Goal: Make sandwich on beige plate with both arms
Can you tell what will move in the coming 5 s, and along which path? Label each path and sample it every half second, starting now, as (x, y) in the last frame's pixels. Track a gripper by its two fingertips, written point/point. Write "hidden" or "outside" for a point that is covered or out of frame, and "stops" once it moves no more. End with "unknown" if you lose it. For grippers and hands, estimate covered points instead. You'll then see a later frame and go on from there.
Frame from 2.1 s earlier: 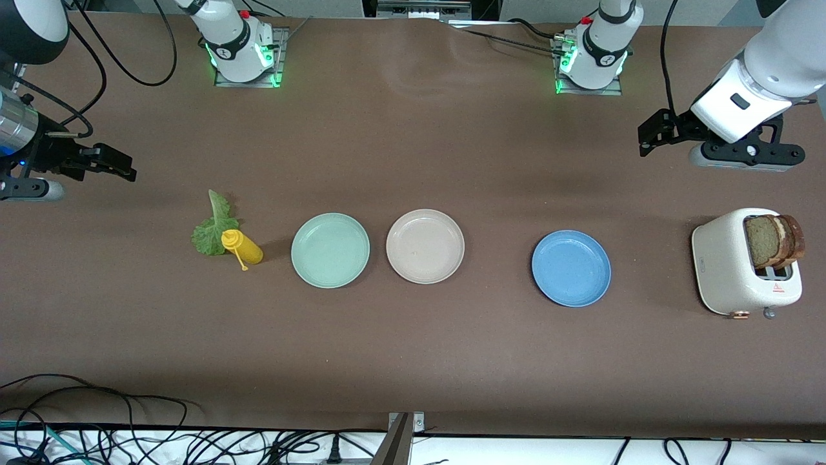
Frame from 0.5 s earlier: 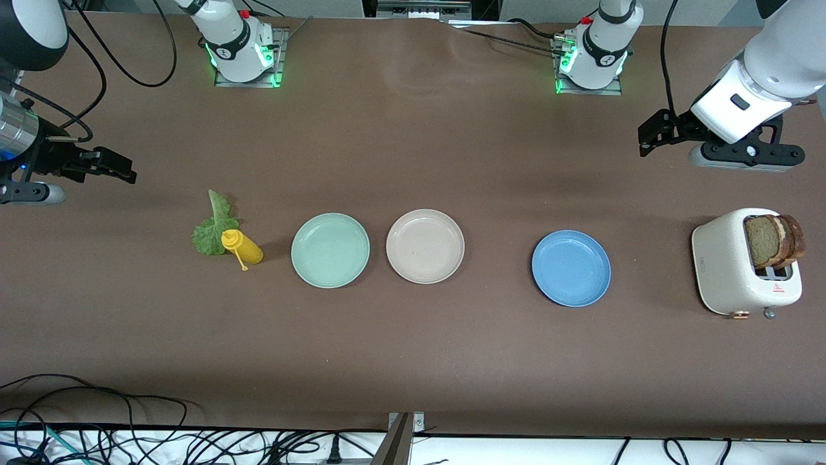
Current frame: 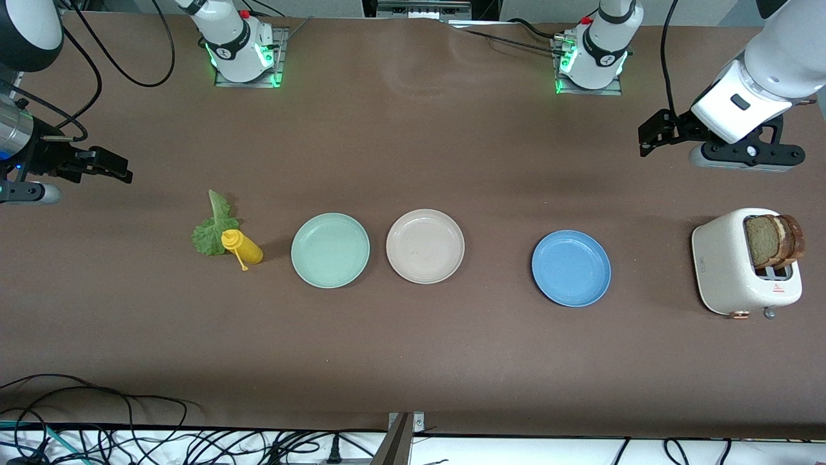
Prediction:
green lettuce leaf: (216, 226) (216, 226) (216, 226) (216, 226) (216, 226) (216, 226) (216, 226) (216, 226) (216, 226) (215, 227) (197, 225)
bread slice: (764, 243) (764, 243) (764, 243) (764, 243) (764, 243) (764, 243) (764, 243) (765, 243) (770, 243) (770, 230) (694, 213)
robot's left gripper: (643, 151)/(695, 155) (661, 163)/(714, 164) (701, 194)/(752, 189) (742, 217)/(791, 216) (747, 234)/(792, 235) (746, 238)/(789, 238) (745, 238)/(782, 238) (765, 236)/(772, 235) (772, 236)/(778, 236) (791, 217)/(796, 217) (711, 198)/(716, 199)
robot's right gripper: (81, 178)/(128, 179) (84, 179)/(129, 178) (89, 174)/(134, 174) (109, 176)/(151, 176) (130, 188)/(169, 189) (155, 196)/(191, 196) (182, 202)/(216, 201) (196, 205)/(228, 205) (202, 206)/(229, 206) (211, 206)/(220, 206) (199, 203)/(200, 203)

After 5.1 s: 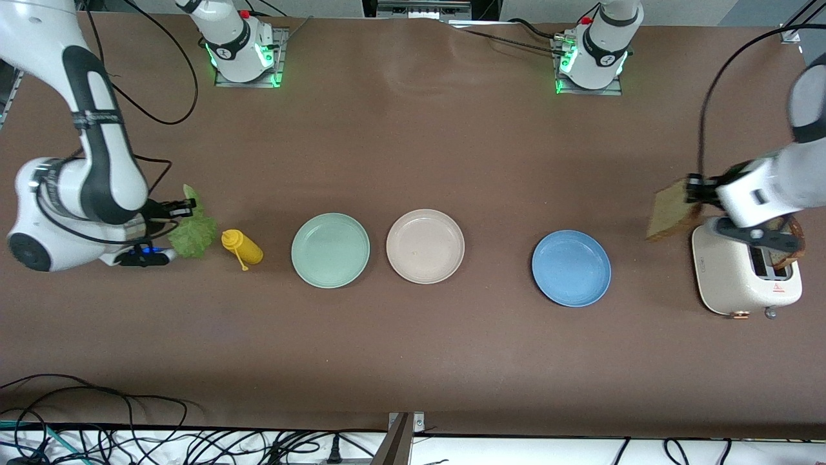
green lettuce leaf: (192, 225) (166, 223) (183, 226) (229, 232) (268, 240) (304, 249) (342, 259) (384, 264) (413, 259) (424, 253) (428, 253)
bread slice: (675, 209) (551, 218) (481, 226) (449, 235) (427, 240) (430, 244) stops
robot's left gripper: (685, 197)/(689, 199) (550, 198)/(553, 199) (471, 231)/(474, 232) (448, 234)/(449, 236) (442, 234)/(446, 236) (446, 232)/(461, 246) (480, 229)/(503, 248) (550, 217)/(588, 233) (591, 186)/(637, 197) (621, 180)/(670, 187) (622, 178)/(671, 185)
robot's right gripper: (190, 202)/(191, 202) (159, 200)/(161, 200) (171, 190)/(173, 190) (237, 197)/(238, 198) (282, 212)/(284, 212) (314, 219)/(315, 220) (359, 236)/(360, 237) (401, 246)/(403, 246) (433, 239)/(434, 239) (443, 232)/(444, 233) (422, 224)/(442, 236)

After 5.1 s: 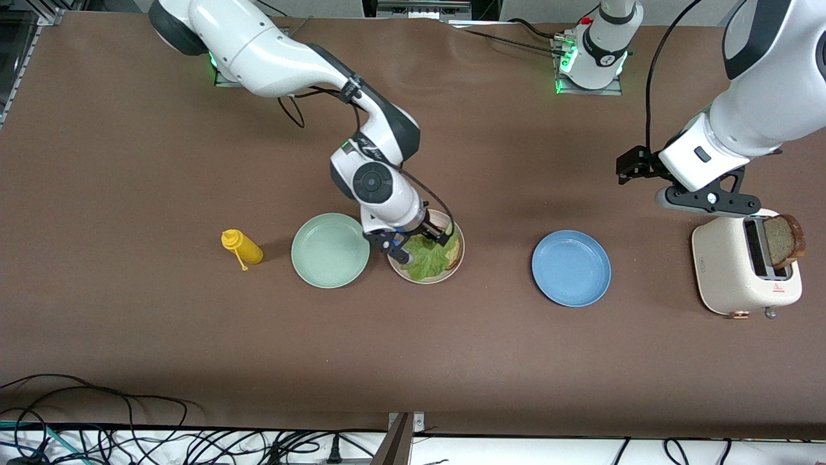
robot's left gripper: (622, 179)/(671, 186) (641, 179)/(691, 182) (638, 156)/(689, 161) stops
robot's right gripper: (414, 224)/(438, 240) (346, 223)/(377, 244) (259, 204)/(297, 219) (179, 201)/(221, 207) (151, 214)/(193, 212) (146, 228)/(186, 215) (151, 226)/(186, 205) (163, 239)/(192, 211) (190, 252)/(210, 221) (210, 257)/(227, 225) (227, 257)/(241, 226)

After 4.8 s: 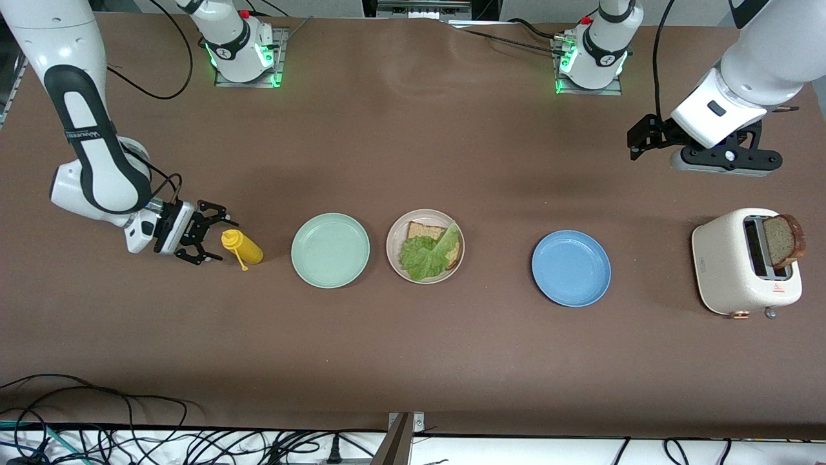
yellow mustard bottle: (243, 247) (243, 247) (243, 247) (246, 251) (255, 254) (279, 251) (314, 243) (349, 236) (373, 219) (379, 206) (379, 204)
robot's right gripper: (221, 257)/(236, 226) (234, 259)/(247, 227) (243, 262)/(255, 231) (254, 260)/(259, 244) (260, 261)/(265, 249) (277, 257)/(284, 246) (314, 241)/(323, 232) (342, 226)/(348, 222) (359, 216)/(364, 212) (371, 208)/(375, 204) (369, 204)/(372, 200)

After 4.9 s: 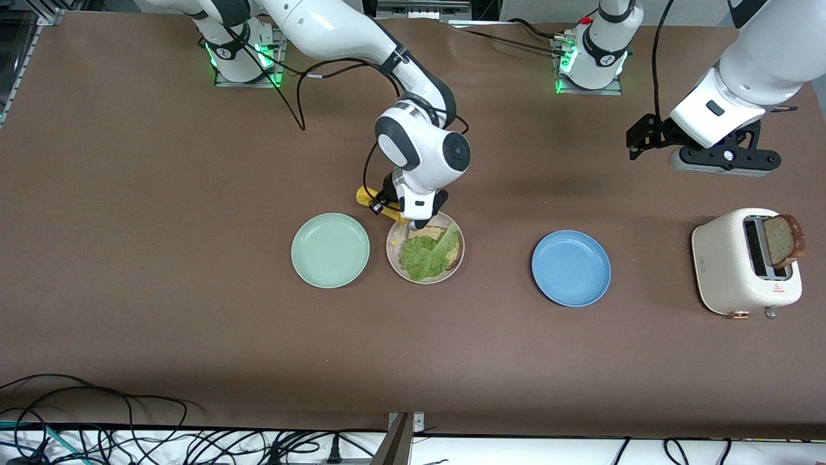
yellow mustard bottle: (381, 205) (372, 198) (361, 201) (343, 213) (305, 223) (263, 227) (245, 232) (252, 239) (261, 244) stops
robot's left gripper: (633, 154)/(685, 159) (633, 154)/(685, 159) (633, 154)/(685, 159) (633, 154)/(685, 159) (633, 155)/(685, 159) (633, 155)/(685, 159) (634, 155)/(685, 159) (639, 159)/(690, 163) (687, 183)/(737, 182) (739, 211)/(788, 208) (755, 228)/(801, 228)
robot's right gripper: (371, 205)/(375, 201) (358, 195)/(361, 190) (354, 198)/(357, 193) (336, 212)/(341, 207) (294, 224)/(299, 218) (246, 226)/(249, 219) (238, 237)/(240, 230) (260, 248)/(260, 242) (268, 252)/(268, 246) (268, 257)/(269, 243) (253, 269)/(256, 235)

